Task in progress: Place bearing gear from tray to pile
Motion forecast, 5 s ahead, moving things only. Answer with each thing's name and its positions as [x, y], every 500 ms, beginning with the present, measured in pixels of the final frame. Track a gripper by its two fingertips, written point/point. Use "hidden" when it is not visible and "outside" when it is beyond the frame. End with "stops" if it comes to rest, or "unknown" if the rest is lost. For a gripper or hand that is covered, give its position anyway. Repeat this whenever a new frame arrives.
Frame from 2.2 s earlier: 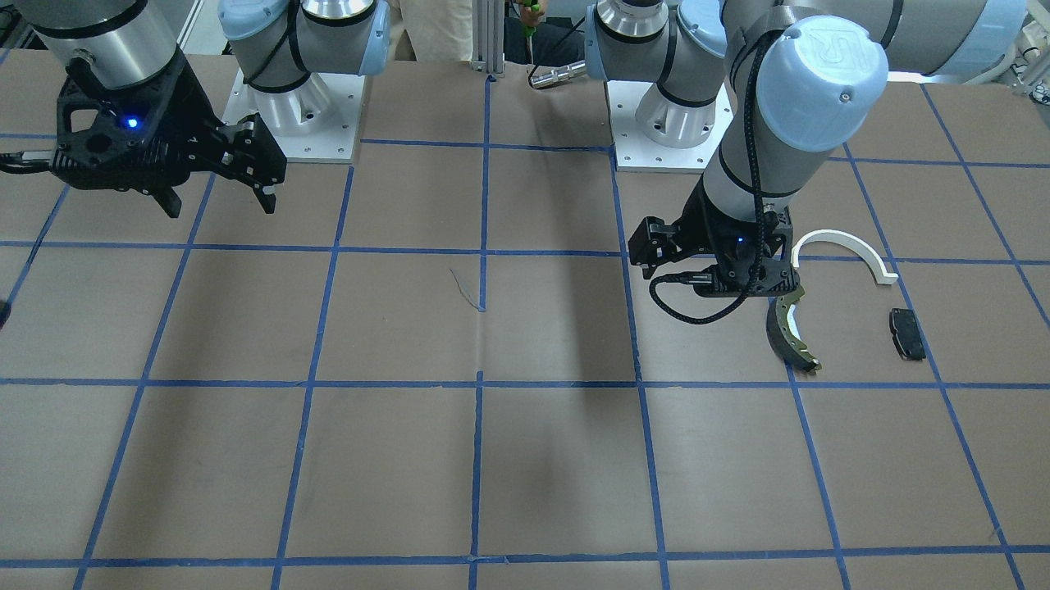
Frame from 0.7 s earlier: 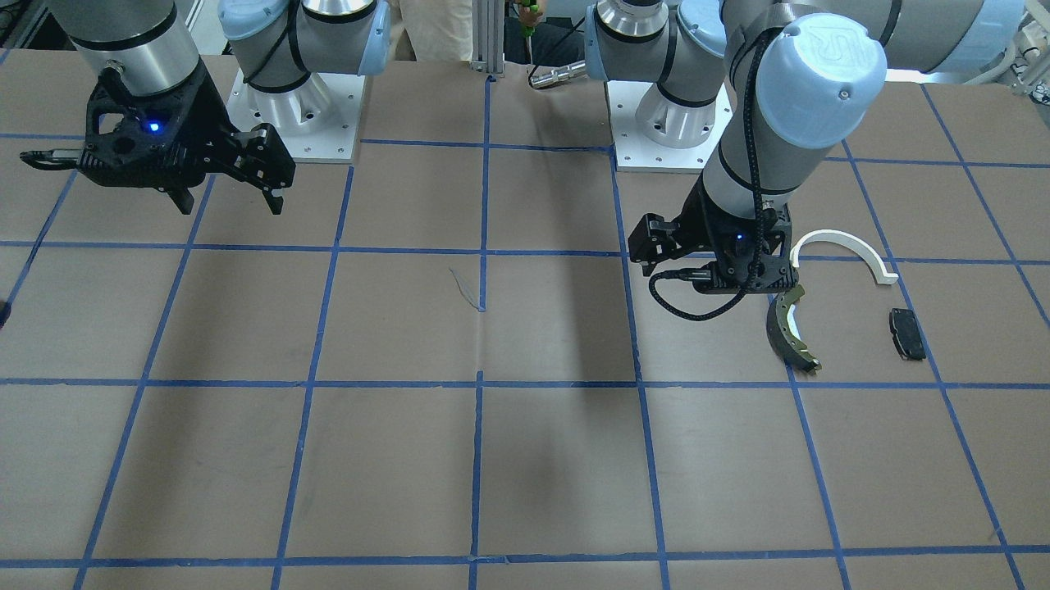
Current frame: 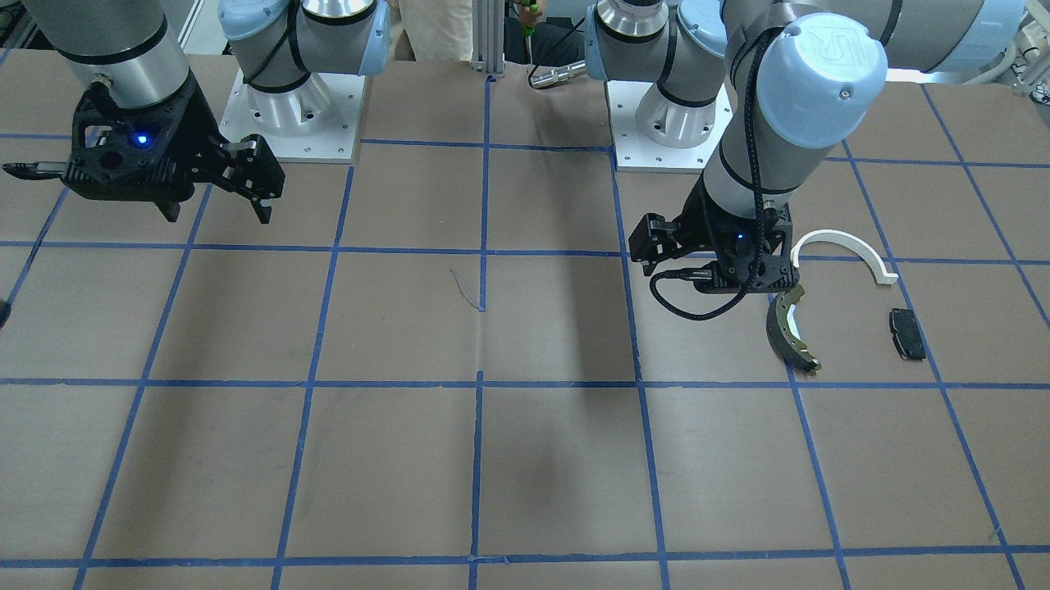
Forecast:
robot's left gripper: [719, 268]/[648, 269] [720, 268]/[648, 269] [720, 268]/[649, 269] [720, 267]/[649, 268] [718, 264]/[648, 265] [719, 265]/[648, 266] [719, 265]/[648, 266] [702, 285]/[631, 288] stops
robot's right gripper: [264, 217]/[181, 215] [194, 247]/[110, 246] [76, 275]/outside outside outside outside outside outside outside outside [71, 416]/[51, 421]

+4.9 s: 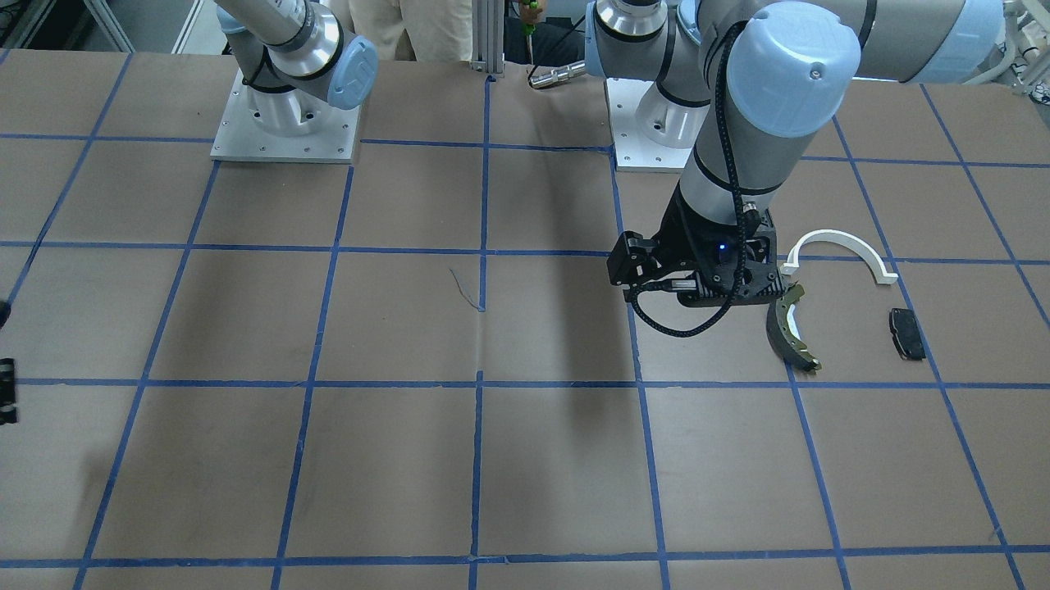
robot's left gripper: [703, 292]/[629, 296] [701, 288]/[628, 291] [699, 285]/[628, 289] [694, 276]/[624, 279] [689, 267]/[622, 269] [688, 266]/[621, 268] [686, 264]/[620, 266] [683, 283]/[618, 284] [700, 302]/[632, 301] [693, 276]/[621, 274] [568, 307]/[501, 311]
robot's right gripper: [10, 414]/outside [265, 388]/[247, 391] [451, 349]/[435, 348] [498, 347]/[479, 345] [400, 380]/[339, 382] [156, 376]/[81, 377] outside outside outside outside outside

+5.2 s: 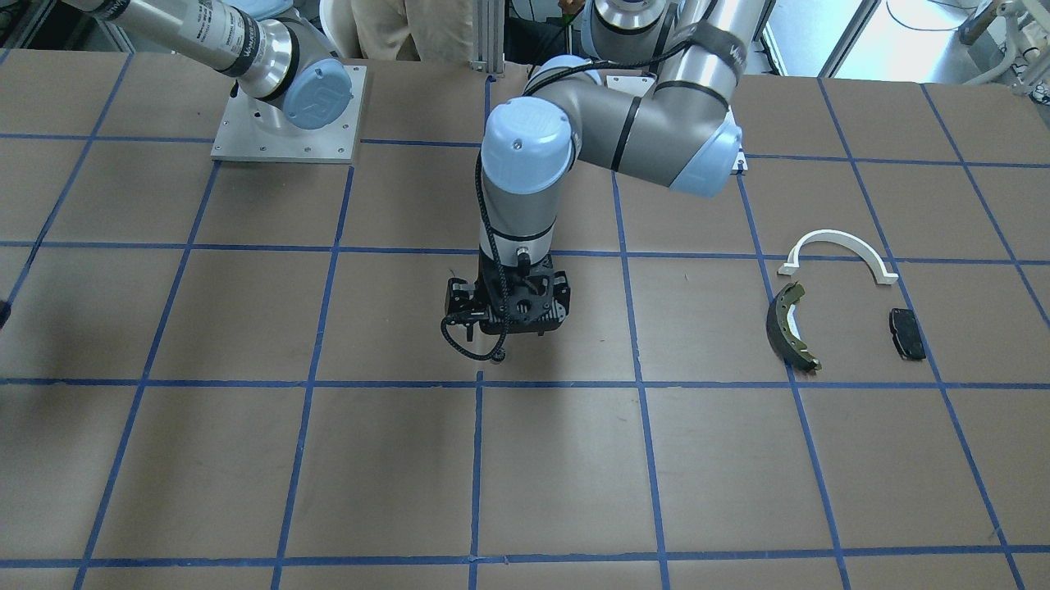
robot's left gripper: [540, 327]/[476, 332] [513, 354]/[454, 359] [513, 354]/[456, 358] [517, 350]/[463, 353] [505, 353]/[475, 355] [501, 354]/[479, 355] [504, 356]/[489, 357] [600, 325]/[581, 325] [747, 286]/[727, 282] [859, 284]/[842, 279] [884, 311]/[869, 307]
robot's right gripper: outside outside outside outside outside outside [1, 388]/outside [119, 392]/[102, 393] [307, 396]/[291, 395] [466, 357]/[451, 355] [525, 330]/[511, 327]

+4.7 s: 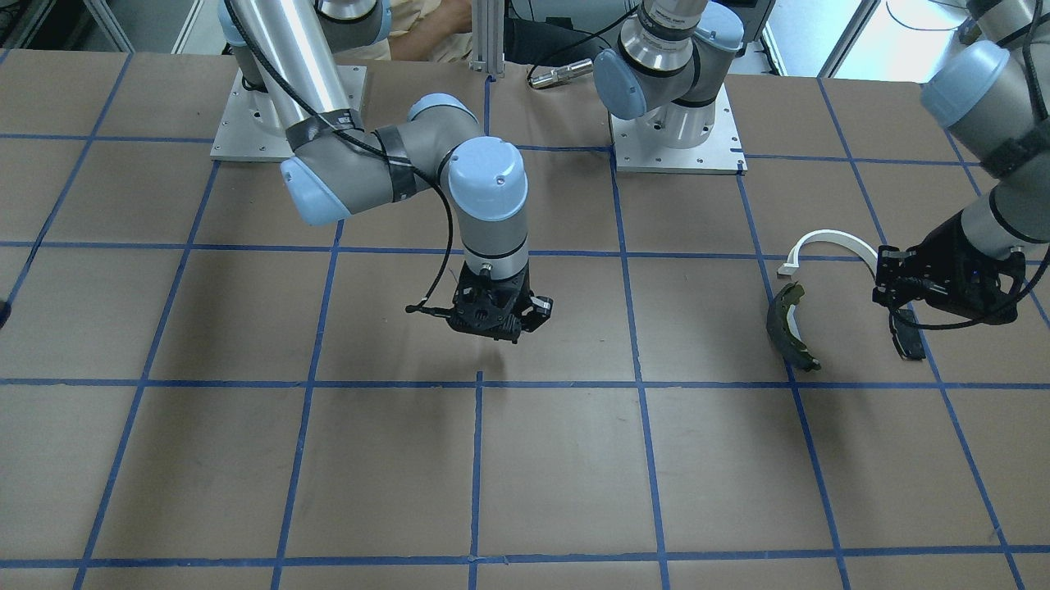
robot's left gripper: [887, 302]/[871, 297] [877, 315]/[862, 311] [890, 313]/[850, 304] [820, 294]/[757, 287] [642, 297]/[582, 302] [571, 331]/[515, 333] [560, 337]/[505, 338] [551, 341]/[511, 342] [540, 343]/[526, 343] [606, 321]/[590, 320] [781, 291]/[764, 289]
robot's right gripper: [511, 337]/[497, 334] [529, 335]/[500, 330] [472, 362]/[409, 350] [302, 326]/[224, 316] [271, 244]/[184, 240] [268, 218]/[178, 214] [265, 226]/[178, 221] [248, 221]/[155, 215] [248, 219]/[153, 213] [261, 217]/[169, 215] [269, 218]/[180, 219]

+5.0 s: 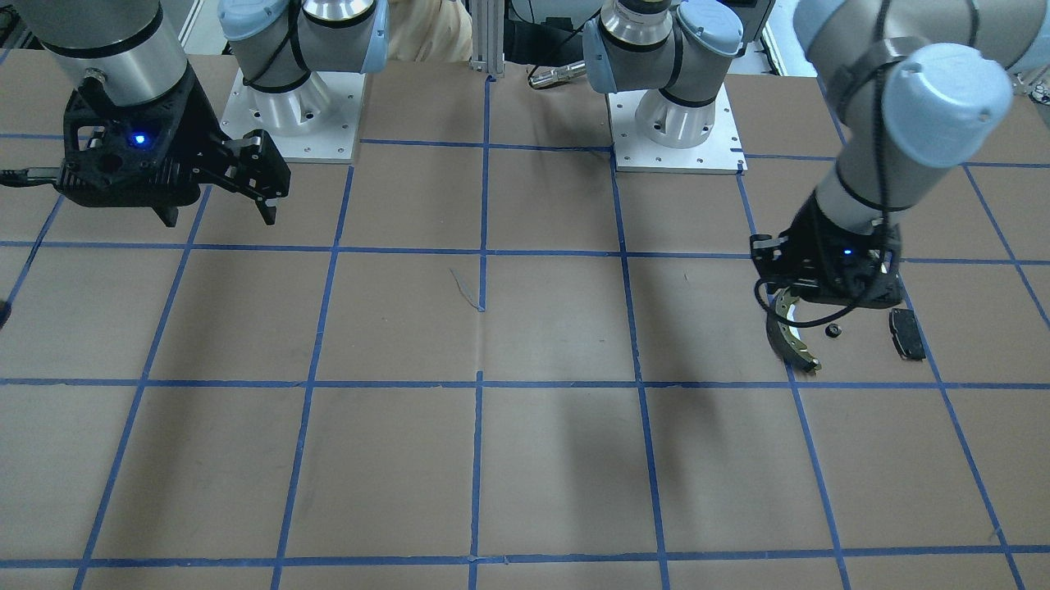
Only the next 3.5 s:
robot's left gripper: [787, 290]/[769, 289] [874, 298]/[859, 295] [855, 304]/[841, 301] [866, 306]/[836, 298] [880, 299]/[819, 287] [780, 277]/[711, 279] [725, 253]/[649, 255] [730, 244]/[651, 248]

